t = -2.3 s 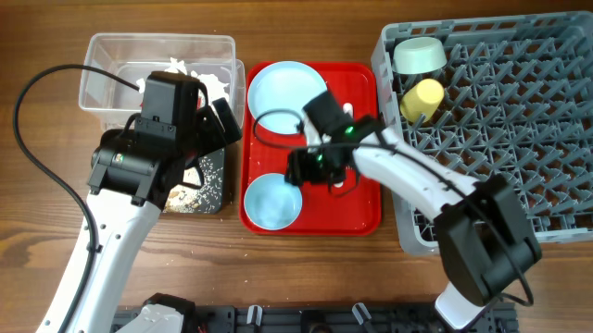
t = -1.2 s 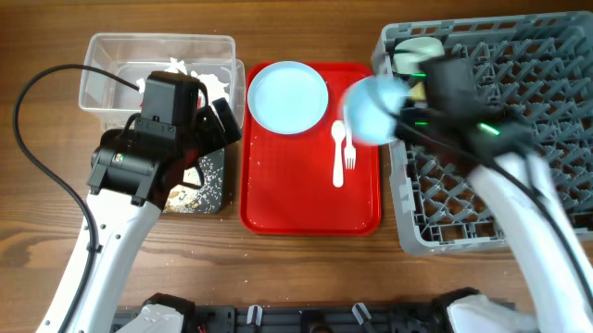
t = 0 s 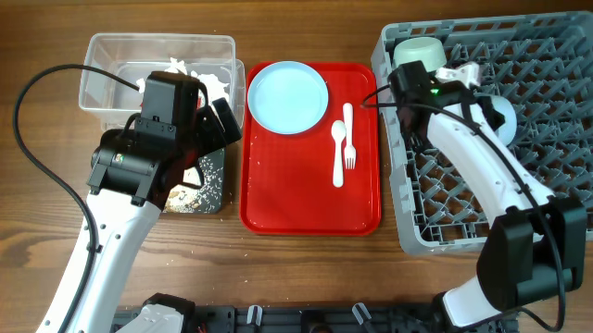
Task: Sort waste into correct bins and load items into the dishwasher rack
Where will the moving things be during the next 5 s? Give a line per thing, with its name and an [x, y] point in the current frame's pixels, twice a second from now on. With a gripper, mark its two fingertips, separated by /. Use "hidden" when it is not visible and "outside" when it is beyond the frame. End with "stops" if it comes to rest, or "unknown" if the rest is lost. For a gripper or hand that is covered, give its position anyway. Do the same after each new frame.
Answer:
small light blue bowl: [491, 121] hidden hidden [440, 154] stops
light blue plate: [287, 97] [287, 97] [287, 97] [287, 97] [287, 97] [285, 108] [299, 106] [468, 11] hidden hidden [507, 46]
robot's right gripper: [498, 120]/[499, 120] [433, 135]/[457, 118] [358, 122]/[404, 103] [304, 109]/[325, 109] [308, 124]/[324, 129] [313, 127]/[315, 128] [339, 116]/[340, 116] [550, 27]/[551, 27] [552, 55]/[553, 55] [539, 52]/[540, 52] [544, 43]/[545, 43]

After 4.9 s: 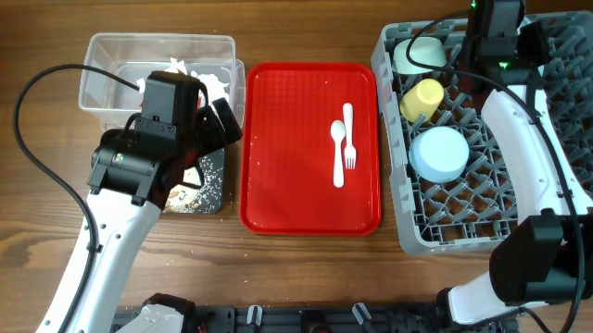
light blue plate: [508, 46] [505, 46] [475, 70] [471, 90] stops
robot's right gripper: [544, 44]/[544, 43] [537, 39]/[538, 39] [518, 57]/[518, 57] [491, 66]/[545, 53] [443, 56]/[503, 54] [339, 120]/[368, 123] [342, 149]/[361, 153] [347, 151]/[353, 152] [349, 153]/[356, 154] [380, 129]/[389, 130] [403, 118]/[432, 117]

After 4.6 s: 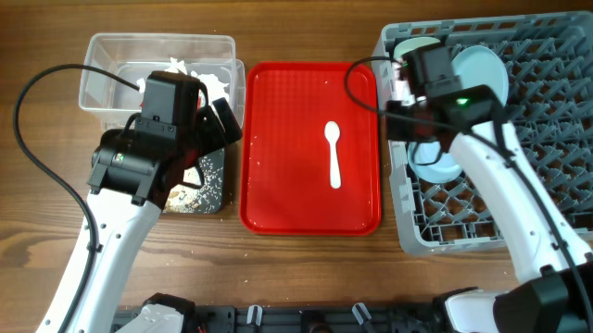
white plastic fork: hidden hidden hidden hidden hidden hidden [408, 94] hidden [407, 122] stops
white plastic spoon: [334, 154] [334, 154] [334, 154] [334, 154] [331, 154] [375, 131] [418, 113] [409, 116] stops
robot's right gripper: [399, 123]/[408, 123] [400, 120]/[432, 118] [342, 116]/[373, 116] [322, 131]/[345, 135] [328, 132]/[329, 132] [345, 129]/[347, 129] [407, 79]/[409, 79] [387, 103]/[432, 92] [436, 74]/[504, 65] [455, 53]/[530, 42] [418, 153]/[474, 139]

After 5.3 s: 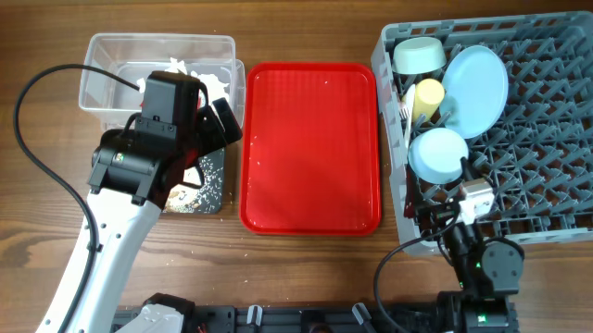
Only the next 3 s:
robot's left gripper: [182, 135]/[230, 116] [182, 135]/[230, 116] [182, 135]/[230, 116] [164, 125]/[212, 102] [158, 138]/[206, 138] [162, 172]/[207, 174] [163, 176]/[208, 177]

